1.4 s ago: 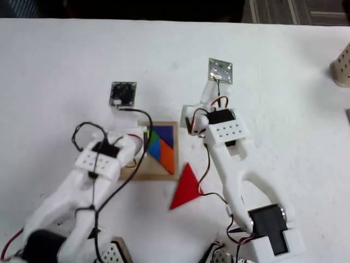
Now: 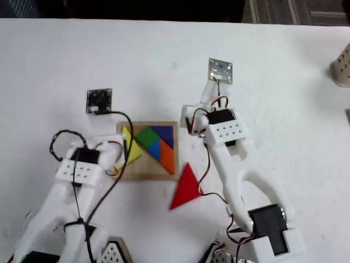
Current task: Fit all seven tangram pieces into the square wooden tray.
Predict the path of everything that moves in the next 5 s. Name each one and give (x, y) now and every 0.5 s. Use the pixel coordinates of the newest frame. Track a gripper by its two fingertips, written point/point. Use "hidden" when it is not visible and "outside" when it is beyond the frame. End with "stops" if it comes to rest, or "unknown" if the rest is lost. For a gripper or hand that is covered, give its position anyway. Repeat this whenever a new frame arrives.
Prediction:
red triangle piece: (186, 188) (186, 188) (186, 188) (186, 188) (186, 188) (186, 188) (186, 188) hidden hidden (206, 167) (227, 154)
left gripper: (108, 150)/(121, 148) (111, 152)/(124, 152) (115, 154)/(126, 156) (126, 159)/(136, 163) (122, 155)/(133, 157) (113, 155)/(124, 157) (94, 153)/(106, 152) (89, 149)/(101, 148) (86, 147)/(98, 145) stops
right gripper: (191, 124)/(202, 126) (191, 124)/(202, 126) (191, 124)/(202, 126) (191, 124)/(202, 127) (191, 124)/(202, 127) (189, 130)/(200, 132) (178, 159)/(189, 159) (175, 182)/(184, 177) (172, 195)/(180, 187) (197, 173)/(207, 168) (218, 162)/(229, 160)

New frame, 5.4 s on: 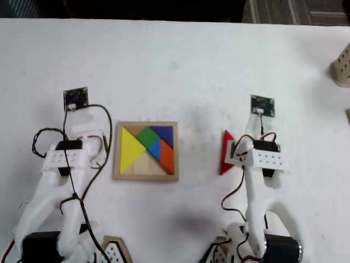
red triangle piece: (231, 153) (227, 152) (221, 149) (220, 150) (218, 146) (220, 143) (223, 141) (223, 140) (224, 139) (224, 139) (221, 139)
right gripper: (230, 155)/(241, 157) (224, 153)/(235, 156) (218, 147)/(229, 149) (214, 148)/(225, 150) (214, 146)/(225, 148) (215, 146)/(226, 148) (216, 145)/(227, 147) (215, 140)/(229, 142) (211, 138)/(233, 139) (211, 138)/(233, 140) (210, 142)/(226, 144)

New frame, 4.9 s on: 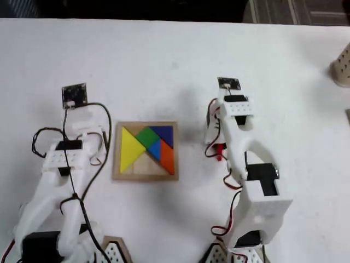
red triangle piece: (224, 138) (207, 144) (190, 150) (173, 155) (156, 156) (140, 157) (144, 169) (146, 168) stops
left gripper: (86, 143)/(98, 141) (83, 142)/(95, 140) (81, 140)/(93, 138) (74, 140)/(86, 136) (56, 142)/(66, 137) (37, 144)/(46, 137) (37, 144)/(47, 137) (37, 145)/(47, 138) (43, 143)/(54, 137) (54, 141)/(65, 137) (67, 148)/(78, 146)
right gripper: (214, 141)/(230, 143) (197, 148)/(212, 147) (179, 155)/(194, 152) (164, 162)/(177, 155) (153, 164)/(161, 153) (142, 167)/(145, 152) (149, 176)/(148, 160) (151, 174)/(149, 159) (160, 167)/(162, 153) (174, 157)/(183, 146) (194, 160)/(206, 152)

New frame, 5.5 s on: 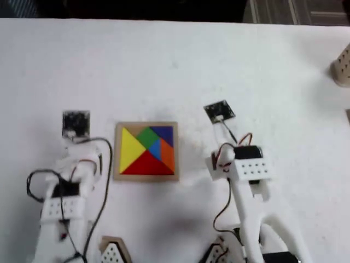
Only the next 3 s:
left gripper: (82, 162)/(94, 162) (79, 174)/(91, 173) (79, 177)/(91, 176) (79, 181)/(91, 180) (80, 185)/(92, 184) stops
right gripper: (218, 172)/(229, 167) (222, 183)/(233, 180) (225, 180)/(236, 178) (226, 181)/(236, 180) (225, 185)/(236, 183) stops

